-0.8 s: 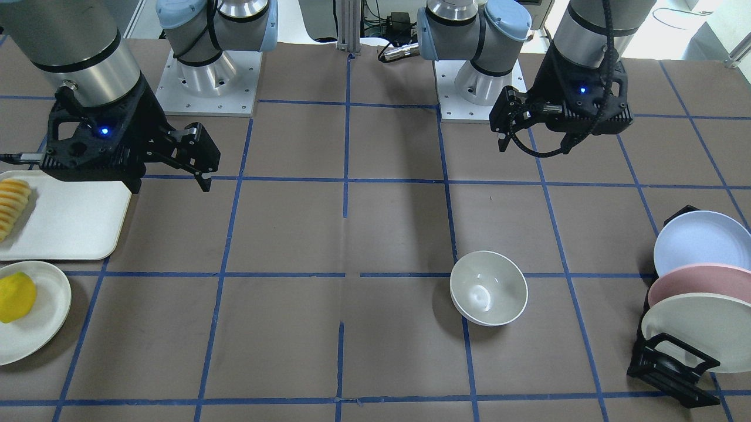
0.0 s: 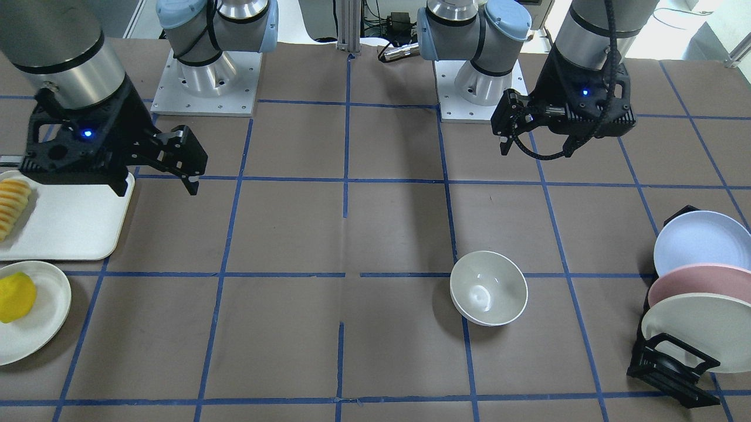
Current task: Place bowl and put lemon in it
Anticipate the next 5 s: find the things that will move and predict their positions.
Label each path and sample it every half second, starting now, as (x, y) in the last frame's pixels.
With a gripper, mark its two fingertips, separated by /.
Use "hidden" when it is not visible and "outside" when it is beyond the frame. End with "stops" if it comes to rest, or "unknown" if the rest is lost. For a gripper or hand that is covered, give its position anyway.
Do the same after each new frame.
white bowl: (488, 288) (488, 288) (488, 288) (488, 288) (488, 288) (489, 290) (490, 292) (462, 295) (418, 285) (374, 275) (336, 266)
yellow lemon: (14, 297) (14, 297) (14, 297) (14, 297) (14, 297) hidden hidden hidden hidden hidden (185, 198)
robot's left gripper: (562, 153)/(505, 152) (576, 165)/(520, 165) (591, 226)/(538, 227) (571, 278)/(524, 274) (554, 295)/(511, 291) (533, 301)/(503, 297) (517, 302)/(517, 302) (493, 301)/(493, 301) (411, 284)/(411, 284) (378, 274)/(378, 274) (376, 275)/(363, 274)
robot's right gripper: (191, 190)/(125, 190) (48, 202)/outside outside (0, 289)/outside (26, 297)/outside (17, 295)/outside outside outside (72, 185)/(28, 183) (187, 190)/(146, 188) (204, 192)/(164, 190)

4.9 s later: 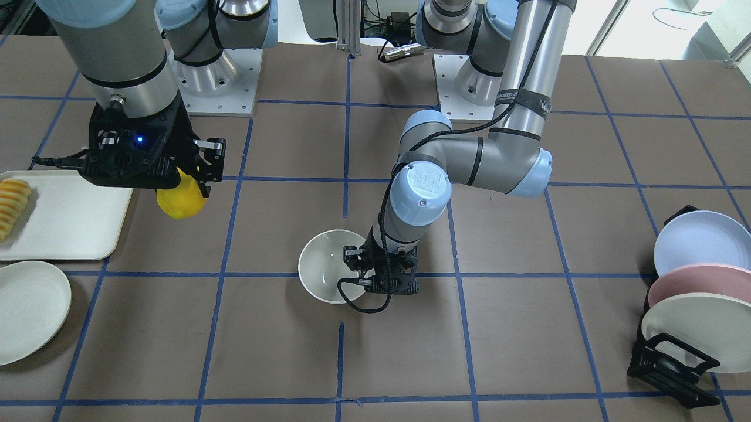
yellow lemon: (181, 195) (213, 222) (244, 250) (277, 265) (309, 268) (339, 272) stops
robot's left gripper: (372, 274)/(367, 274) (401, 275)/(359, 274) (457, 263)/(407, 262) (508, 241)/(454, 240) (523, 198)/(467, 197) (518, 177)/(462, 175) (518, 177)/(463, 175) (518, 180)/(464, 178) (528, 185)/(474, 184) (533, 185)/(478, 183) (543, 170)/(487, 166)
robot's right gripper: (204, 192)/(163, 190) (204, 193)/(164, 191) (232, 230)/(194, 229) (322, 268)/(291, 266) (350, 268)/(322, 267) (349, 269)/(322, 269) (352, 260)/(304, 260) (285, 204)/(228, 201) (245, 163)/(185, 159) stops

